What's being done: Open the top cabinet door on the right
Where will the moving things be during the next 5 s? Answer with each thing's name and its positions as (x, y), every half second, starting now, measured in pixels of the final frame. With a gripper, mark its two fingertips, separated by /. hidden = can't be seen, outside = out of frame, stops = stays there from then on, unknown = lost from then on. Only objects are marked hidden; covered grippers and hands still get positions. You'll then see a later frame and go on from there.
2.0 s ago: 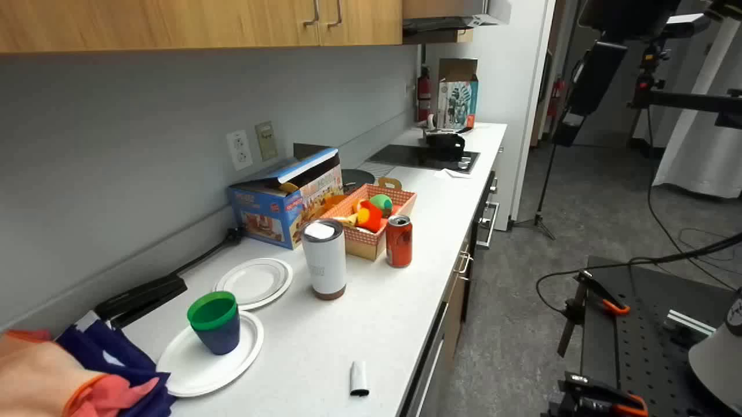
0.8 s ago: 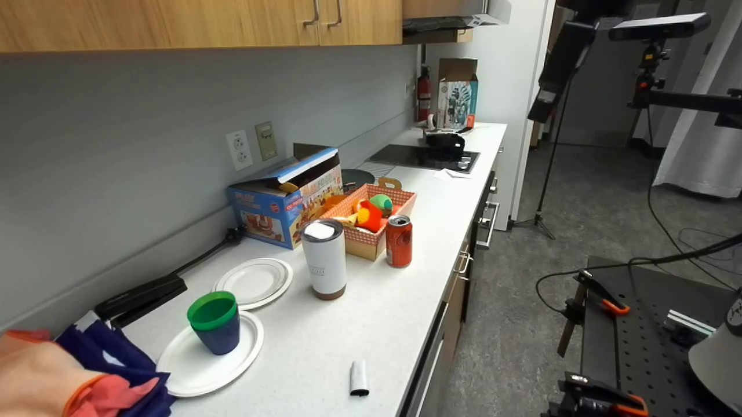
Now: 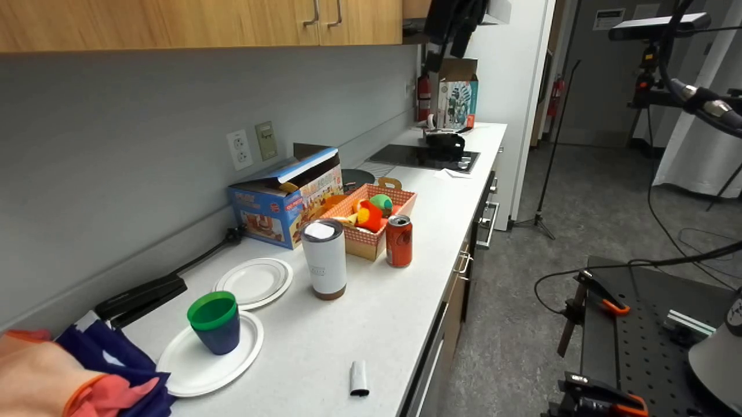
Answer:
wooden cabinet door: (362, 22) (362, 22) (362, 22) (362, 22) (362, 22) (362, 22) (362, 22) (363, 22) (369, 22) (386, 22) (413, 22)
robot gripper: (431, 71)/(457, 57) (424, 68)/(450, 54) (399, 46)/(418, 35) (373, 23)/(384, 15) (354, 6)/(359, 0) outside outside outside outside outside outside

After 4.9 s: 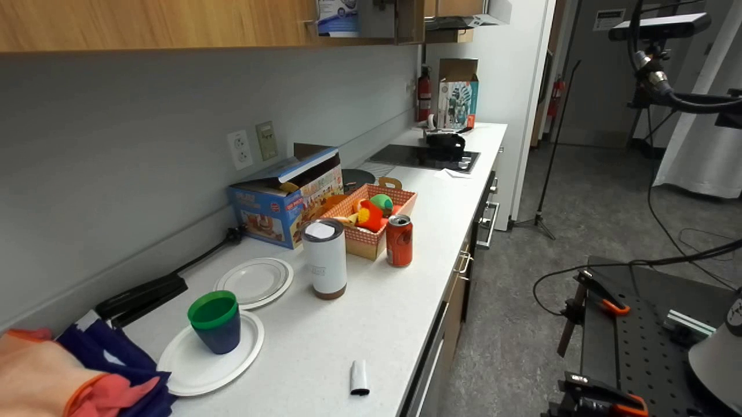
wooden cabinet door: (409, 22) (421, 21) (425, 21) (425, 21) (425, 21) (431, 21) (449, 20) (466, 20) (472, 20) stops

